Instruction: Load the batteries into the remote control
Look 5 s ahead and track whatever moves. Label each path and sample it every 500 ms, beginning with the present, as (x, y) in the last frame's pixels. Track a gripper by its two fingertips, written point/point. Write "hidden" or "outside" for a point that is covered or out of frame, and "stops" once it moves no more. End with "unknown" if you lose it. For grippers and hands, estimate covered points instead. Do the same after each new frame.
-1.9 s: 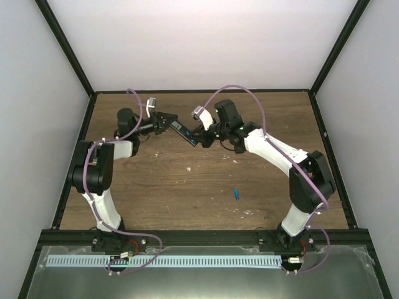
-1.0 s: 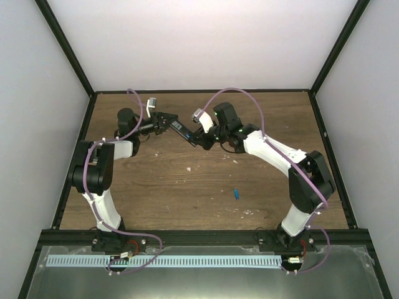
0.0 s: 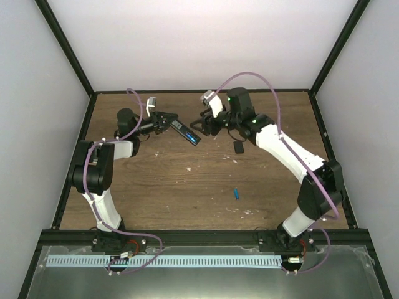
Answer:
robot's left gripper: (178, 117)/(178, 116) (178, 117)/(178, 116) (177, 118)/(177, 118) (177, 119)/(177, 119) (177, 120)/(177, 119) (177, 120)/(177, 119) (177, 120)/(177, 119) (177, 120)/(177, 119) (177, 120)/(177, 119) (175, 118)/(175, 118) (169, 116)/(170, 115)
robot's right gripper: (192, 124)/(201, 115) (189, 128)/(196, 125) (187, 132)/(194, 132) (187, 135)/(192, 137) (186, 136)/(191, 138) (187, 136)/(190, 138) (187, 137)/(189, 140) (187, 137)/(189, 139) (187, 139)/(189, 140) (190, 136)/(193, 137) (218, 150)/(228, 150)

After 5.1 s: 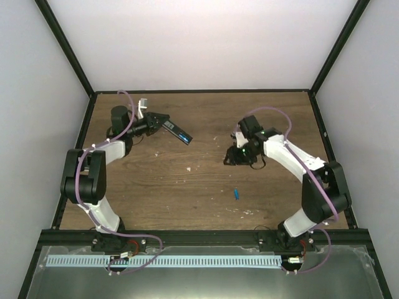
black remote control: (175, 130) (176, 132) (176, 132) (177, 133) (178, 137) (183, 145) (185, 149) (185, 148) stops
blue battery: (183, 138) (184, 140) (185, 140) (185, 141) (186, 145) (188, 153) (190, 158) (190, 158) stops
blue battery: (236, 194) (236, 194) (236, 194) hidden hidden (198, 155) stops
robot's left gripper: (169, 118)/(170, 117) (172, 118)/(172, 117) (172, 120)/(173, 119) (172, 120)/(172, 119) (174, 123)/(174, 122) (182, 134)/(182, 133) (183, 134)/(184, 134) stops
robot's right gripper: (225, 162)/(235, 162) (234, 189)/(243, 189) (233, 196)/(240, 196) (235, 196)/(237, 196) (222, 167)/(223, 167) (202, 151)/(203, 151) (198, 156)/(199, 156) (198, 159)/(199, 159) (197, 159)/(198, 159) (197, 159)/(199, 158) (197, 156)/(199, 156)

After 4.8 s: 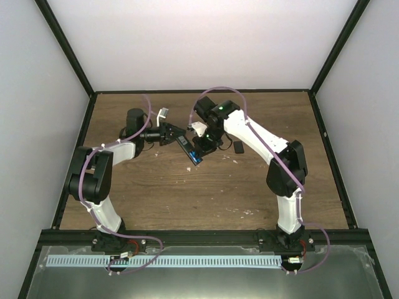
blue battery: (193, 157) (194, 158) (195, 158) (196, 153) (196, 152) (195, 151) (196, 150) stops
blue battery: (196, 156) (196, 156) (197, 156) (198, 151) (198, 150) (198, 150) stops
robot's right gripper: (197, 157)/(199, 156) (196, 155)/(199, 153) (190, 147)/(198, 144) (203, 143)/(213, 141) (204, 143)/(211, 144) (202, 146)/(207, 151) (203, 148)/(205, 152) (204, 150)/(205, 153) (203, 149)/(205, 151) (202, 150)/(204, 152) (201, 151)/(202, 153)

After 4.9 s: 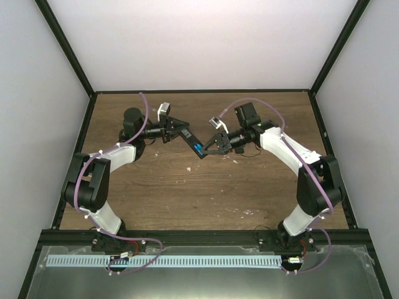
robot's right gripper: (201, 151)/(202, 152) (201, 152)/(202, 153) (199, 151)/(200, 152) (198, 150)/(199, 151) (203, 140)/(210, 140) (223, 138)/(243, 138) (231, 148)/(250, 145) (234, 149)/(249, 147) (235, 150)/(246, 148) (237, 150)/(246, 148) (239, 150)/(247, 148)

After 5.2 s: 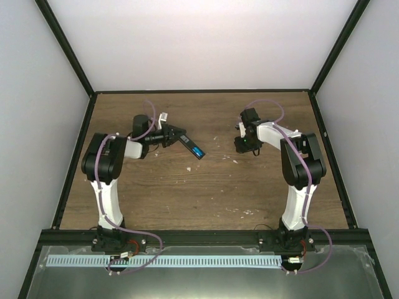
black remote control: (190, 144) (195, 150) stops
blue battery: (197, 152) (203, 158) (204, 160) (204, 162) (203, 162) hidden hidden hidden hidden hidden hidden
blue battery: (198, 150) (204, 156) (206, 158) (206, 161) (205, 160) hidden hidden hidden hidden hidden hidden
black battery cover: (239, 146) (235, 145) (219, 143) (211, 152) (209, 156) (206, 161) stops
robot's left gripper: (185, 133)/(186, 132) (192, 139)/(192, 138) stops
robot's right gripper: (239, 149)/(246, 148) (235, 148)/(242, 146) (219, 149)/(225, 146) (212, 159)/(217, 155) (211, 162)/(215, 158) (206, 165)/(210, 161) (205, 164)/(209, 160) (205, 165)/(209, 160) (203, 166)/(210, 159) (202, 161)/(211, 152) (204, 155)/(211, 148)

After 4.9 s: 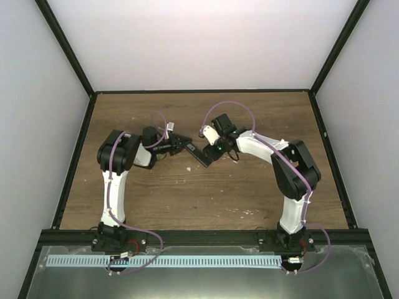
robot's right gripper: (204, 156)/(211, 148) (203, 156)/(209, 151) (202, 157)/(206, 153) (202, 156)/(205, 153) (201, 155)/(204, 152) (198, 153)/(201, 150) (199, 145)/(204, 141) (208, 162)/(216, 161) (207, 167)/(215, 167) (209, 163)/(216, 164) (205, 162)/(212, 163)

